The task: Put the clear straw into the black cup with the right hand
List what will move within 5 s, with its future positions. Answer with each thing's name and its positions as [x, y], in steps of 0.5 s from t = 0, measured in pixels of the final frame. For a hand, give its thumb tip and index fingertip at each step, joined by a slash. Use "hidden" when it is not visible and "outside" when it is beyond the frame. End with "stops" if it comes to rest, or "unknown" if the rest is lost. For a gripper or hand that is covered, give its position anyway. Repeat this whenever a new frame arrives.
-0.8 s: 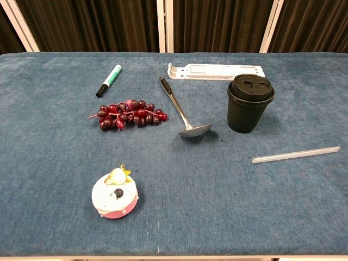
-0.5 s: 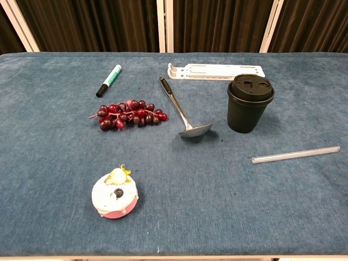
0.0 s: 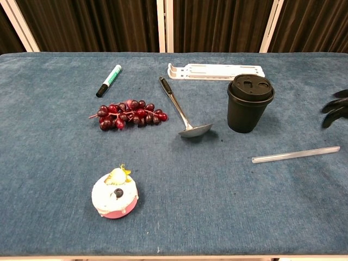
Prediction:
clear straw: [296, 154] [296, 154] [298, 155] [308, 139] [306, 79] [264, 26] [258, 32] [255, 36] [262, 45] [264, 72] [265, 83]
right robot hand: [347, 152]/[325, 126] [304, 161]/[288, 144] [300, 160]/[291, 149] [305, 143]/[302, 134] [301, 83]/[299, 72] [263, 29]/[261, 21] [257, 35]/[258, 28] [254, 42]/[256, 34] [260, 51]/[261, 42] [270, 63]/[256, 54] [310, 53]/[297, 19]

